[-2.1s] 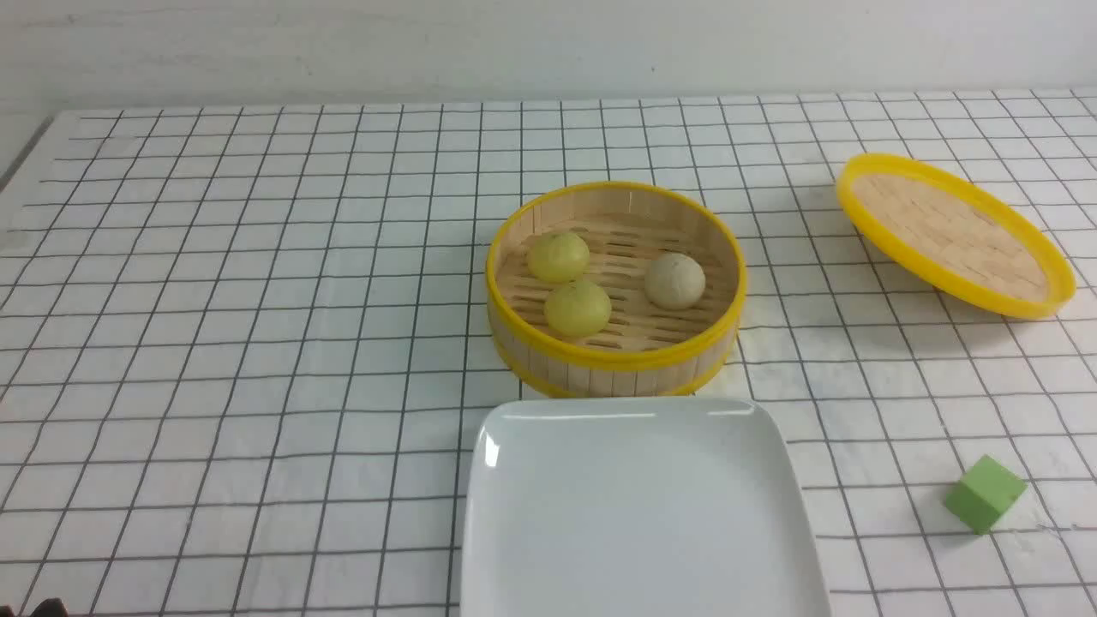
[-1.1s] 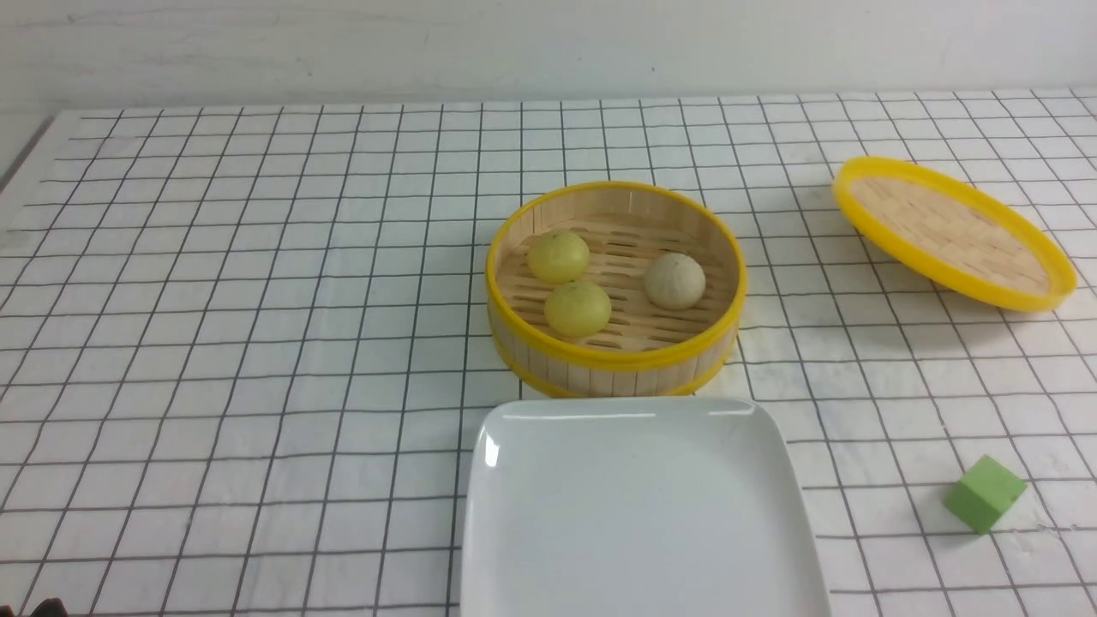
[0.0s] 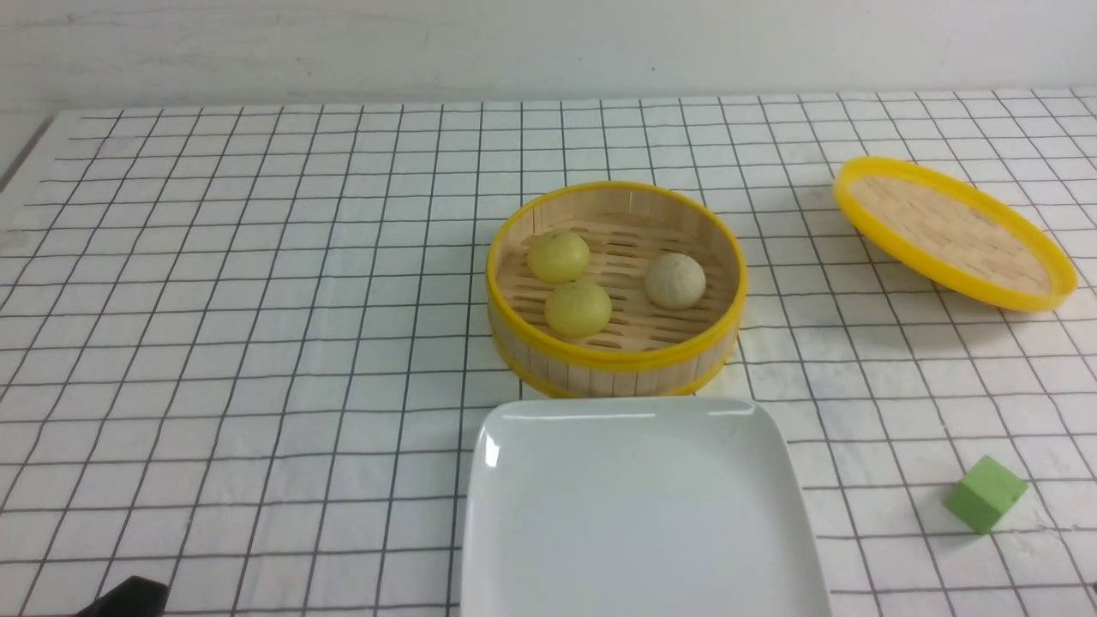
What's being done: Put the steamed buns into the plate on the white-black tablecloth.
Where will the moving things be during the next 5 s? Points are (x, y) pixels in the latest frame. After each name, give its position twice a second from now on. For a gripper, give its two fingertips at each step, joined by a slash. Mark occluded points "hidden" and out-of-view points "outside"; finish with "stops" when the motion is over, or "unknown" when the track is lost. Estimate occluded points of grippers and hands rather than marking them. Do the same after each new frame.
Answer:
white steamed bun: (675, 281) (675, 281) (675, 281) (675, 281) (693, 267) (708, 319) (708, 424) (708, 487) stops
yellow steamed bun: (578, 308) (578, 308) (578, 308) (578, 308) (578, 308) (578, 308) (578, 308) (578, 308) (578, 308) (578, 310) (560, 291)
robot's left gripper: outside/(144, 597) (120, 592)/(120, 592) outside outside outside outside outside/(166, 606) (165, 526)/(168, 525) (441, 352)/(463, 346) (555, 275)/(605, 279) (573, 306)/(577, 306)
robot's right gripper: outside outside (877, 479)/(894, 478) (697, 280)/(737, 271) (687, 275)/(690, 274) (724, 409)/(729, 408) (711, 449)/(754, 426) (1014, 556)/(1014, 555) (1034, 598)/(1034, 597) (1032, 598)/(1034, 596) (1024, 592)/(1027, 588)

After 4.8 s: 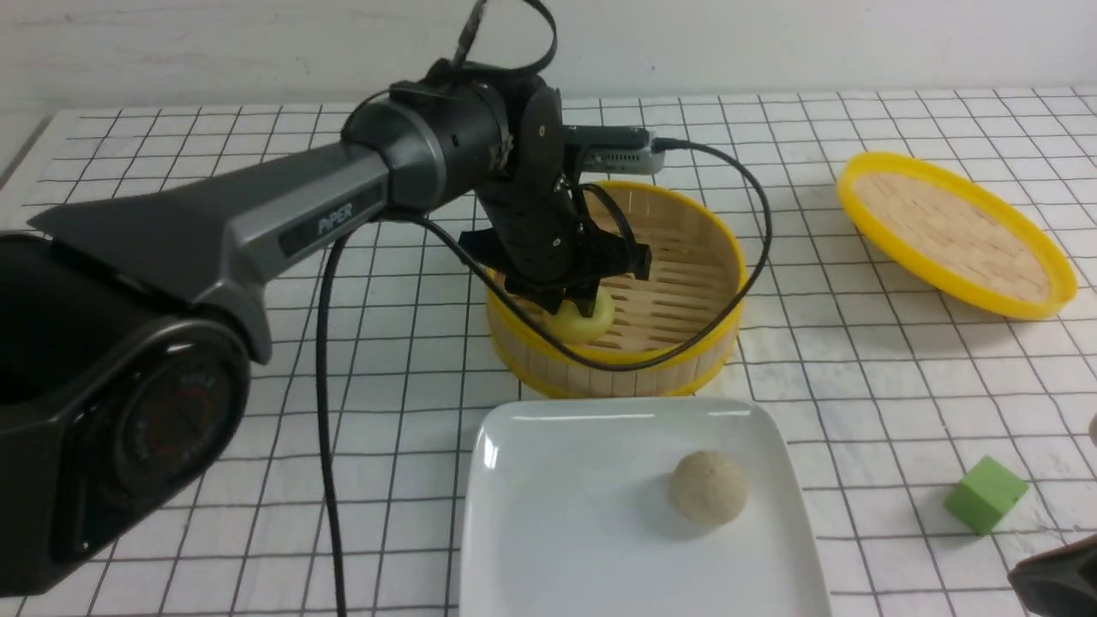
yellow steamed bun: (579, 312) (532, 261) (514, 275) (538, 389) (562, 502) (562, 502) (562, 502) (562, 502) (562, 502) hidden (562, 502)
yellow steamed bun: hidden hidden (557, 257) (557, 257) (557, 257) (557, 257) (566, 259) (528, 12) (591, 578) (605, 610) (574, 593)
robot's left gripper: (563, 305)/(590, 308) (556, 170)/(558, 170) (520, 418)/(524, 419) (546, 478)/(582, 489) (529, 245)/(533, 245) (540, 224)/(576, 225) (557, 241)/(566, 242) outside (596, 520)/(600, 521) (611, 576)/(626, 583) (535, 448)/(598, 477)
robot's right gripper: (1024, 592)/(1027, 588) (1024, 592)/(1028, 588) (1022, 594)/(1028, 588) (1020, 596)/(1030, 586) (1018, 598)/(1030, 586) (1017, 600)/(1030, 585) (1013, 603)/(1029, 587) (1013, 605)/(1030, 587) (1012, 606)/(1031, 587) (1015, 603)/(1034, 582) outside

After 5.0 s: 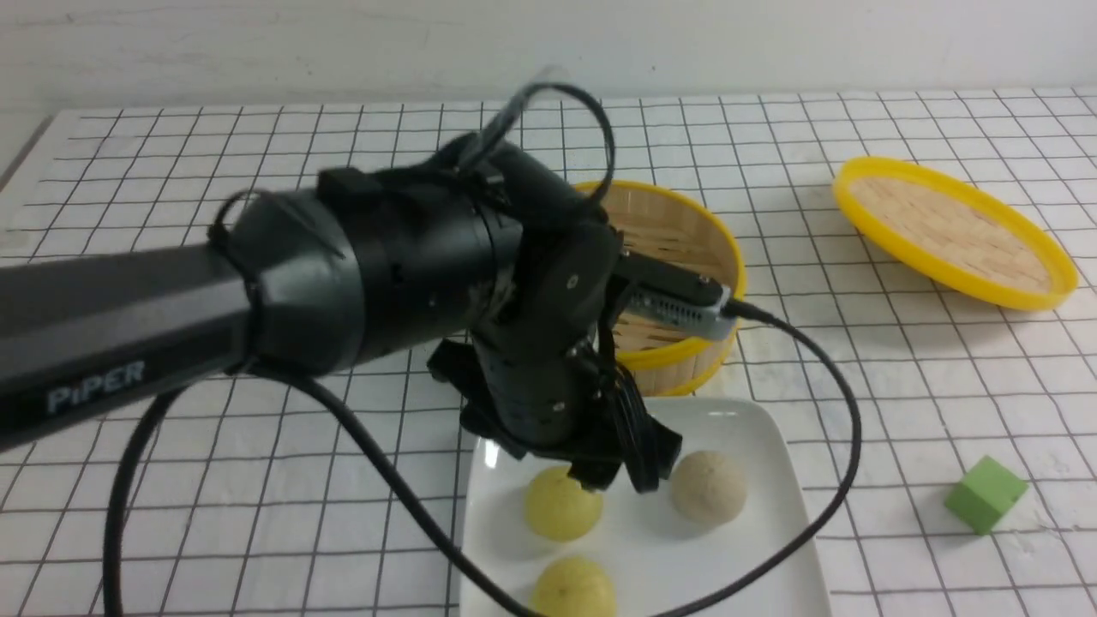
robot's left gripper: (535, 448)/(598, 477) (536, 392)/(550, 400) (539, 392)/(539, 392) (539, 391)/(540, 391) (540, 381)/(542, 383) (543, 373)/(546, 375) (354, 212)/(358, 214) (214, 470)/(217, 471) (363, 547)/(368, 550) (323, 542)/(330, 547) (98, 596)/(110, 597)

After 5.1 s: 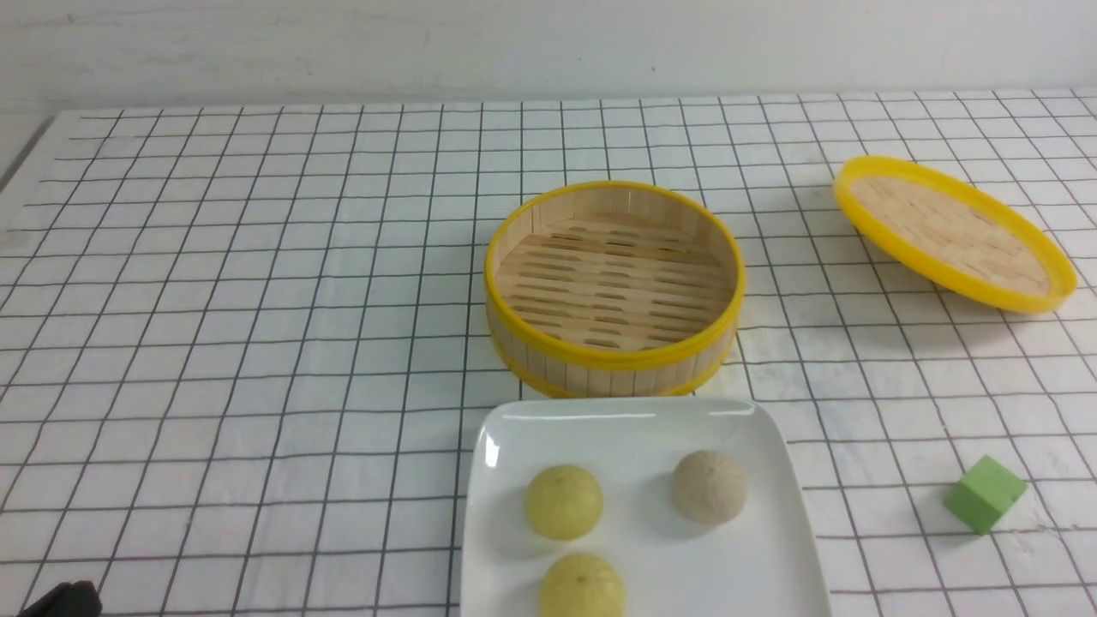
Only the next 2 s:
robot's left gripper: (72, 605)/(85, 604) outside stops

